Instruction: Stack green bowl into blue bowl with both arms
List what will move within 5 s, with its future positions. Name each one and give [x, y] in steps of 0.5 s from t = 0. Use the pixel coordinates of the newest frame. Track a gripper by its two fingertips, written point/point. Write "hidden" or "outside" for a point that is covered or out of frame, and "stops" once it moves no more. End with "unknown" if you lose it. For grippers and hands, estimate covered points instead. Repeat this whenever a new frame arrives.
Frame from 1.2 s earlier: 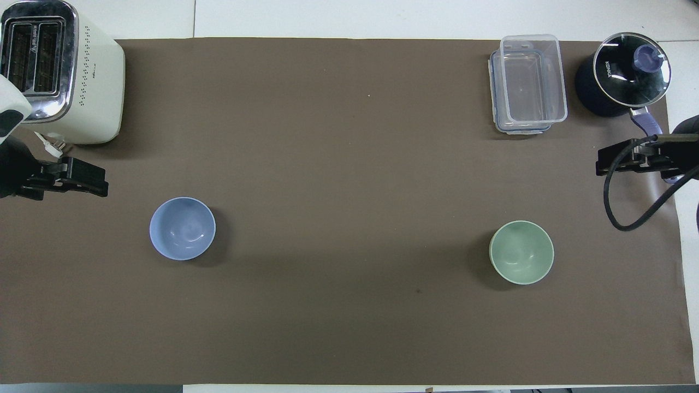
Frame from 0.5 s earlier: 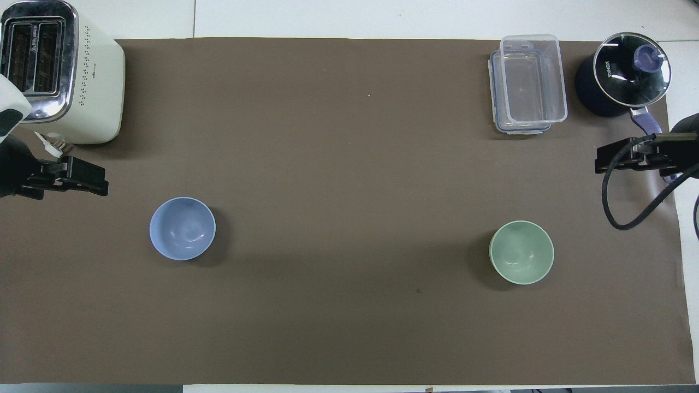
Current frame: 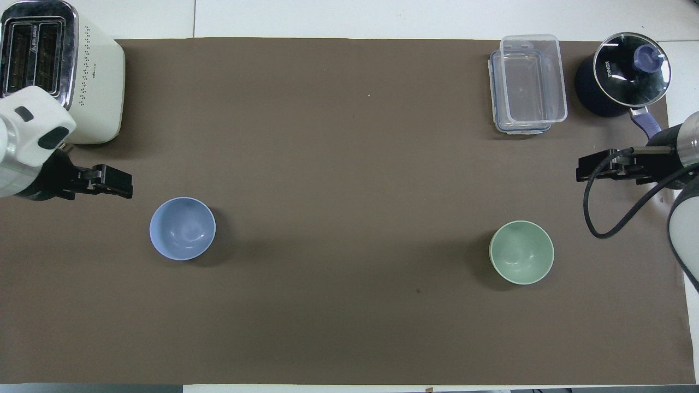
blue bowl: [182, 228] [182, 228] [182, 228] [183, 228] [206, 223] [284, 218] [342, 244] stops
green bowl: [521, 252] [521, 252] [521, 252] [520, 252] [521, 254] [533, 252] [559, 224] [546, 218] [517, 214] [408, 217] [361, 226]
robot's left gripper: [128, 191]/[74, 193] [164, 223]/[122, 220] [170, 234]/[134, 230] [161, 235]/[154, 234] [160, 213]/[158, 213] [292, 230]/[290, 230] [313, 244]/[311, 244] [318, 241]/[312, 241] [304, 219]/[262, 221] [134, 191]/[85, 194] [112, 185]/[59, 187]
robot's right gripper: [636, 176]/[580, 174] [603, 204]/[555, 211] [575, 240]/[534, 248] [557, 254]/[523, 260] [550, 256]/[547, 257] [564, 248]/[562, 248] [597, 222]/[595, 222] [581, 218]/[579, 218] [535, 216]/[533, 215] [443, 225]/[441, 225] [387, 232]/[385, 231]

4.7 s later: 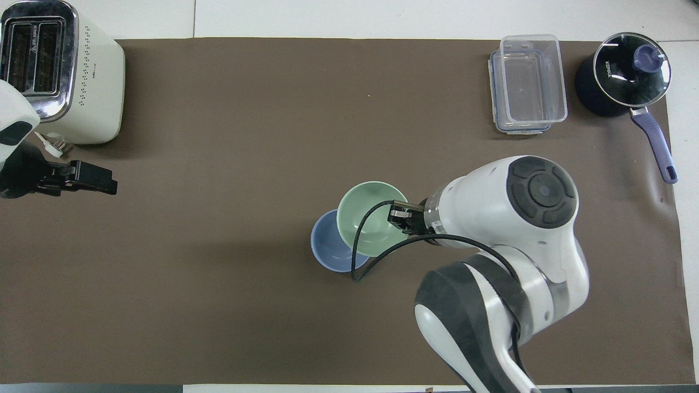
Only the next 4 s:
green bowl: [374, 218] [350, 233] [346, 237] stops
robot's left gripper: [110, 186]/[57, 188] [112, 185]/[59, 187] [90, 192]/[29, 191] [92, 194]/[29, 191] [91, 184]/[30, 184] [94, 184]/[33, 183] stops
robot's right gripper: [409, 229]/[407, 228] [381, 239]/[379, 239] [377, 246]/[375, 246] [377, 245]/[376, 245] [389, 246]/[365, 242] [467, 222]/[423, 212] [581, 188]/[528, 179] [663, 167]/[603, 158] [668, 169]/[606, 161]

